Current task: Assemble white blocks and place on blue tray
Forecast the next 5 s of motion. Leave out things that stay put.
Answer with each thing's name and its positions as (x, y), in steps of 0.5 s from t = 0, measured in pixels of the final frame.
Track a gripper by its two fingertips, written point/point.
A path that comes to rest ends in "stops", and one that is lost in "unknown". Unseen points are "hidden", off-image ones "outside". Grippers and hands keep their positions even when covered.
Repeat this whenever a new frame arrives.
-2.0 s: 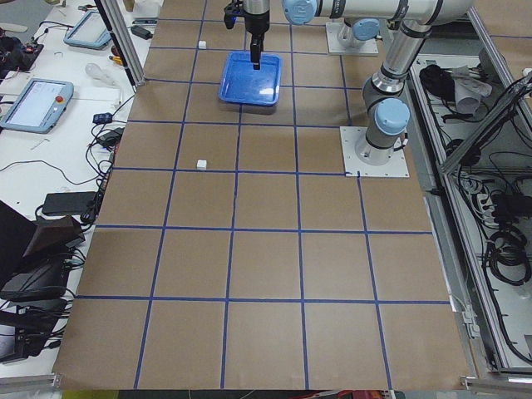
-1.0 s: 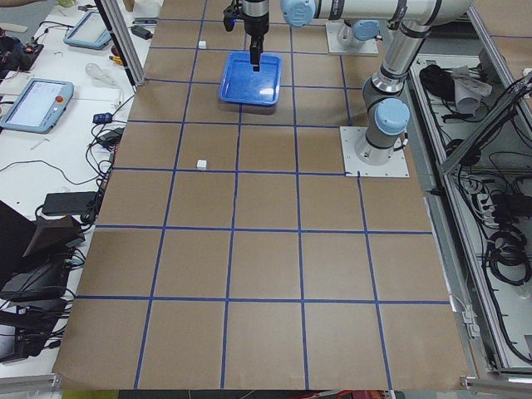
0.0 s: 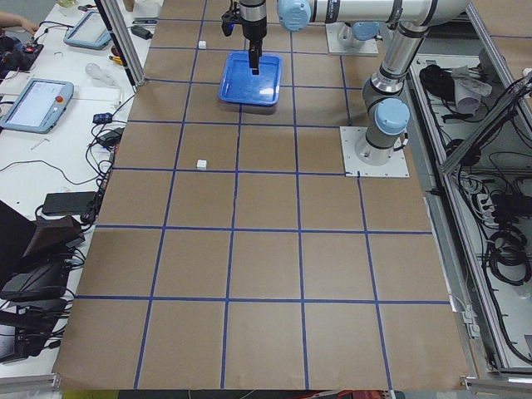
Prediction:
white block: (202, 165) (202, 165) (202, 165) (202, 165) (202, 165) (202, 165) (202, 165) (202, 165) (202, 165) (202, 165) (210, 137)
robot's left gripper: (256, 75)/(259, 58) (255, 79)/(258, 62) (239, 101)/(243, 83) (218, 138)/(223, 119) (207, 162)/(212, 143) (203, 172)/(208, 153) (203, 176)/(208, 158) (200, 176)/(203, 160) (201, 174)/(204, 162) (202, 171)/(203, 164) (202, 149)/(203, 142)
robot's right gripper: outside outside outside outside (212, 6)/(195, 2) (209, 13)/(193, 10) (210, 30)/(194, 28) (214, 41)/(198, 42) (214, 43)/(197, 43) (214, 45)/(198, 46) (210, 46)/(203, 47)

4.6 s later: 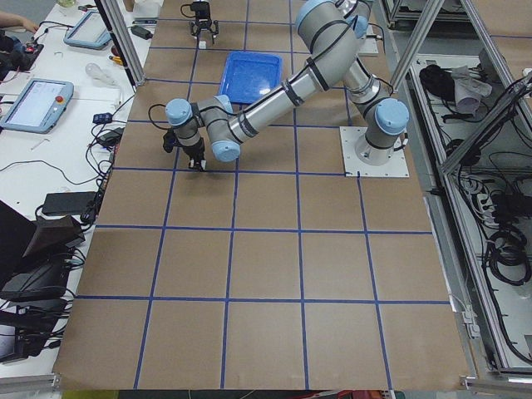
white block: (202, 165) (212, 129) (222, 94) (236, 80) (251, 75) (254, 76) stops
white block: (202, 45) hidden hidden hidden hidden hidden hidden hidden hidden (252, 65) (254, 70)
robot's left gripper: (201, 169)/(203, 162) (203, 140)/(205, 133) (216, 99)/(217, 93) (238, 82)/(238, 76) (252, 80)/(252, 75) (255, 81)/(255, 76) (255, 83)/(255, 77) (255, 84)/(255, 74) (247, 83)/(248, 69) (232, 83)/(232, 68) (230, 82)/(231, 66)
robot's right gripper: (214, 45)/(199, 46) (209, 46)/(203, 46) (212, 37)/(205, 38) (234, 32)/(227, 33) (254, 40)/(247, 40) (257, 51)/(250, 50) (255, 56)/(248, 56) (255, 58)/(248, 58) (255, 62)/(248, 62) (256, 68)/(249, 68) (257, 72)/(250, 72)

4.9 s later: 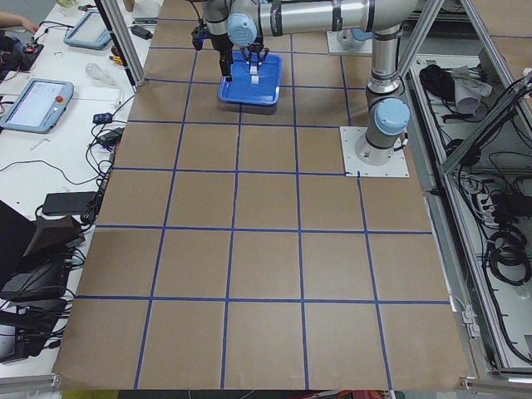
robot's left gripper: (230, 81)/(231, 65) (234, 81)/(235, 64) (243, 77)/(244, 61) stops
robot's right gripper: (257, 72)/(250, 71) (258, 73)/(251, 73) (258, 74)/(251, 74) (259, 76)/(252, 76) (259, 77)/(252, 77) (259, 78)/(252, 77) (262, 77)/(250, 77) (256, 68)/(238, 65) (246, 33)/(229, 29) outside outside

